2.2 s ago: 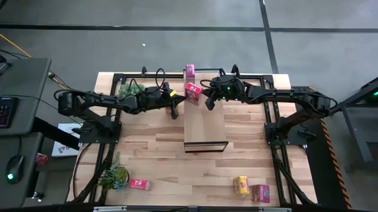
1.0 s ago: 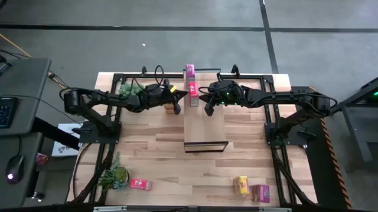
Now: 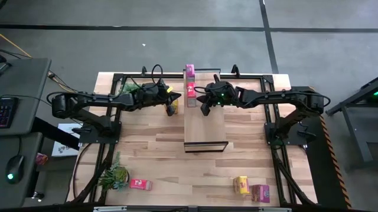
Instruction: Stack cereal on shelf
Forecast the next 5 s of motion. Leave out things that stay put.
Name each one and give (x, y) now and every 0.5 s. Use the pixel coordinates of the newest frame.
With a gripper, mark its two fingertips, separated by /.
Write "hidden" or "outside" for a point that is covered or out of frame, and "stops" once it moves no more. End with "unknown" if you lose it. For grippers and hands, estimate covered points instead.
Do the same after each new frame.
robot's left gripper: (181, 95)/(181, 95) (173, 92)/(173, 92) (161, 93)/(161, 94) (167, 94)/(170, 103) (170, 93)/(173, 104) (172, 96)/(173, 106) (170, 99)/(172, 109) (170, 100)/(172, 110) (172, 100)/(173, 109) (171, 102)/(172, 108) (167, 103)/(167, 108)
robot's right gripper: (197, 98)/(197, 98) (202, 96)/(202, 96) (213, 96)/(213, 96) stops

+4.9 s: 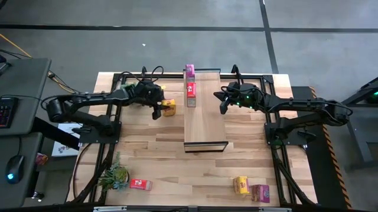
yellow cereal box: (169, 108) (169, 114) (184, 112) (195, 111) (194, 110) stops
robot's left gripper: (169, 103)/(169, 107) (169, 108)/(169, 114) (184, 105)/(184, 111) (196, 106)/(196, 113) (195, 104)/(196, 113) (194, 99)/(195, 109) (186, 100)/(187, 108) (181, 120)/(181, 120) (187, 120)/(187, 120) (189, 118)/(189, 118) (189, 116)/(189, 116)
robot's right gripper: (214, 93)/(214, 93) (214, 94)/(214, 94) (214, 94)/(214, 94) (214, 94)/(214, 94) (214, 94)/(214, 94) (214, 94)/(214, 94) (213, 96)/(213, 96) (208, 102)/(208, 102) (203, 104)/(203, 104) (201, 107)/(201, 107) (201, 112)/(201, 112)

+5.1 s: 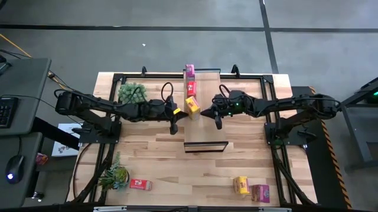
robot's left gripper: (188, 115)/(188, 115) (187, 112)/(187, 112) (187, 108)/(187, 108) (188, 107)/(188, 107) (173, 102)/(173, 102) (162, 99)/(162, 99) (162, 99)/(162, 99) (162, 99)/(162, 99) (162, 100)/(162, 100) stops
robot's right gripper: (201, 113)/(201, 113) (201, 113)/(201, 113) (201, 112)/(201, 112) (201, 114)/(201, 114) (203, 111)/(203, 111) (205, 103)/(205, 103) (214, 105)/(214, 96) (238, 129)/(246, 124) (244, 162)/(255, 159) (238, 163)/(249, 161) (236, 166)/(247, 163)

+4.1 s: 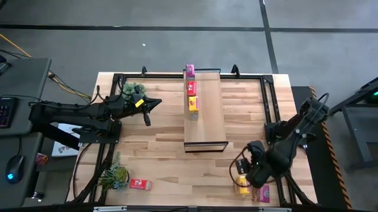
yellow cereal box: (241, 185) (241, 185) (241, 185) (241, 185) (241, 185) (241, 185) (241, 185) (236, 188) (220, 157) (203, 126) (201, 125)
robot's right gripper: (244, 165)/(255, 163) (238, 163)/(248, 161) (237, 166)/(247, 164) (238, 179)/(250, 177) (238, 182)/(250, 181) (239, 184)/(251, 183) (239, 184)/(249, 183) (237, 185)/(243, 183) (211, 165)/(215, 160) (205, 126)/(209, 123) (205, 125)/(209, 121)

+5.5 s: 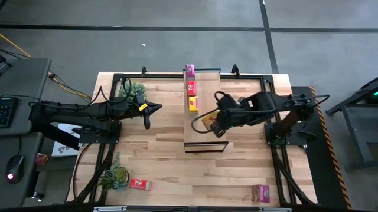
yellow cereal box: (211, 121) (225, 107) (219, 102) (213, 108) (213, 112) (211, 114) (211, 112) (210, 112) stops
robot's right gripper: (216, 119)/(221, 115) (234, 106)/(239, 104) (222, 101)/(228, 100) (216, 105)/(221, 103) (216, 108)/(220, 106) (215, 110)/(220, 108) (215, 109)/(220, 106) (210, 109)/(215, 106) (210, 107)/(215, 104) (206, 109)/(214, 103) (206, 100)/(215, 93)

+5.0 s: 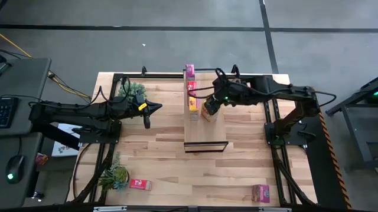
robot's right gripper: (206, 100)/(215, 93) (231, 103)/(234, 101) (224, 107)/(224, 107) (216, 111)/(216, 111) (213, 115)/(213, 115) (213, 114)/(213, 114) (215, 123)/(215, 123) (209, 131)/(209, 131) (206, 128)/(206, 128) (206, 121)/(206, 121) (211, 129)/(211, 129)

